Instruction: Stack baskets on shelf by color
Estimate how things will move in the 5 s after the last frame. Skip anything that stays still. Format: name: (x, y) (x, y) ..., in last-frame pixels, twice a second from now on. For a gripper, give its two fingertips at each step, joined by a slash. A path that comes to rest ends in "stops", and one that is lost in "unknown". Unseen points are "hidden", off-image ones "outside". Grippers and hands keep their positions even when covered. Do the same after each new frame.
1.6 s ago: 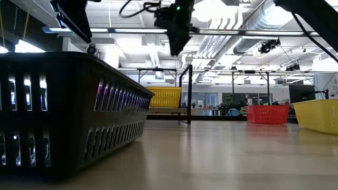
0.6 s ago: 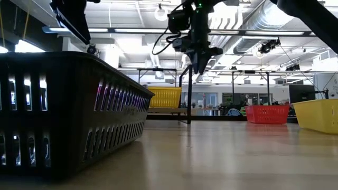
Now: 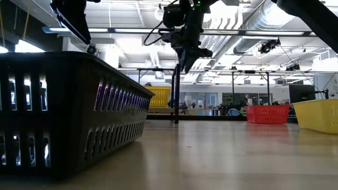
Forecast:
yellow plastic basket: (325, 116) (325, 116) (325, 116) (325, 116) (325, 116) (325, 116) (325, 116) (325, 116) (326, 115) (325, 112) (276, 77)
robot's left gripper: (89, 44)/(89, 41) (89, 44)/(89, 41) (88, 44)/(90, 41) (88, 44)/(90, 40) (88, 44)/(90, 40) (88, 44)/(90, 40) (88, 44)/(90, 40) (89, 44)/(90, 41) (89, 44)/(90, 41) (86, 44)/(87, 40) (77, 43)/(80, 35)
robot's right gripper: (181, 71)/(185, 73) (203, 58)/(206, 58) (231, 58)/(234, 57) (276, 56)/(281, 56) (299, 74)/(303, 74) (299, 83)/(299, 84) (304, 93)/(301, 94) (305, 101)/(303, 101) (304, 110)/(302, 109) (307, 99)/(307, 99) (271, 65)/(271, 65)

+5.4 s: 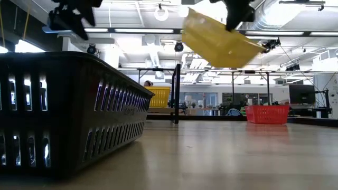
yellow plastic basket: (220, 42) (192, 35) (181, 41) (181, 55) (180, 61) (173, 53) (171, 48) (165, 40) (156, 43) (146, 49) (147, 55)
robot's left gripper: (88, 40)/(94, 28) (130, 23)/(137, 5) (131, 20)/(130, 3) (130, 4)/outside (138, 33)/(123, 35) (143, 39)/(127, 45) (133, 44)/(125, 47) (124, 41)/(123, 41) (122, 44)/(122, 44) (135, 48)/(135, 48) (143, 54)/(143, 54)
robot's right gripper: (228, 34)/(228, 34) (201, 24)/(201, 24) (200, 30)/(200, 30) (201, 45)/(201, 45) (200, 49)/(200, 49) (195, 41)/(195, 41) (190, 36)/(190, 36) (183, 33)/(183, 33) (181, 30)/(189, 39) (190, 8)/(196, 17) outside/(208, 1)

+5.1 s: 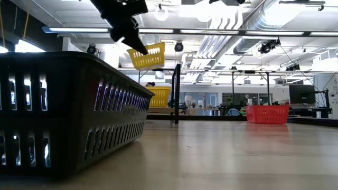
yellow plastic basket: (147, 56) (152, 63) (152, 70) (153, 76) (153, 78) (154, 78) (154, 79) (154, 83) (154, 88) (154, 94) (154, 94)
robot's left gripper: (147, 54)/(147, 54) (152, 59)/(152, 59) (153, 69)/(153, 69) (151, 75)/(151, 75) (152, 75)/(152, 75) (152, 74)/(152, 74) (153, 72)/(153, 74) (154, 77)/(154, 79) (158, 74)/(158, 76) (166, 46)/(168, 47) (159, 31)/(161, 33)
robot's right gripper: outside/(209, 2) (207, 0)/(210, 7) (208, 3)/(211, 9) (208, 4)/(212, 10) (209, 4)/(212, 10) (209, 4)/(212, 10) (209, 4)/(212, 10) (209, 4)/(212, 10) (209, 4)/(212, 11) (217, 15)/(223, 20) (235, 38)/(243, 40)

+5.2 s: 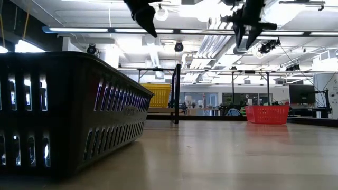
red plastic basket: (267, 115) (267, 115) (267, 115) (267, 115) (263, 114) (252, 105) (238, 80) (229, 51) (220, 39) (206, 41) (203, 38)
robot's left gripper: (154, 35)/(156, 37) (151, 41)/(152, 42) (151, 42)/(152, 42) (150, 42)/(152, 42) (150, 42)/(152, 42) (151, 42)/(152, 42) (161, 33)/(160, 32) (166, 16)/(163, 13) outside (175, 10)/(165, 10) (174, 29)/(167, 32)
robot's right gripper: (238, 49)/(245, 50) (247, 74)/(254, 74) (253, 95)/(256, 95) (257, 103)/(258, 103) (261, 111)/(261, 111) (264, 100)/(264, 100) (250, 71)/(250, 71) (250, 43)/(250, 43) (236, 38)/(236, 38) (225, 42)/(225, 42) (227, 40)/(227, 40)

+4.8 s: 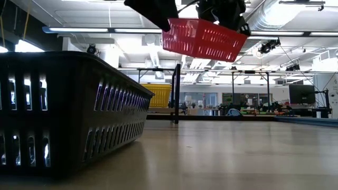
red plastic basket: (203, 40) (203, 36) (189, 45) (168, 48) (139, 41) hidden hidden hidden hidden hidden hidden
robot's left gripper: (177, 28)/(168, 31) (170, 31)/(170, 31) (161, 37)/(161, 37) (151, 37)/(151, 37) (124, 25)/(124, 25) (97, 40)/(97, 40) (80, 63)/(80, 63) (75, 68)/(75, 68) (74, 71)/(74, 71) (74, 74)/(74, 74) (75, 74)/(73, 75)
robot's right gripper: (226, 41)/(226, 41) (226, 40)/(226, 40) (217, 43)/(220, 48) (210, 44)/(216, 51) (203, 40)/(209, 46) (201, 44)/(206, 49) (202, 47)/(207, 52) stops

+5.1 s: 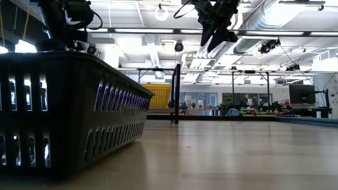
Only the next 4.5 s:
black plastic basket: (66, 112) (66, 112) (66, 112) (66, 112) (66, 112) (66, 112) (66, 112) (74, 107) (81, 101) (87, 97)
robot's left gripper: (75, 74)/(72, 75) (79, 60)/(77, 60) (79, 45)/(79, 40) (66, 37)/(70, 30) (61, 42)/(68, 35) (58, 52)/(67, 42) (42, 76)/(55, 66) (46, 111)/(60, 104) (72, 98)/(74, 97) (121, 73)/(121, 73)
robot's right gripper: (202, 47)/(207, 52) (198, 41)/(203, 47) (189, 25)/(195, 34) (190, 17)/(195, 27) (192, 9)/(196, 20) (193, 10)/(197, 21) (195, 13)/(199, 23) (197, 14)/(200, 24) outside/(202, 1) outside

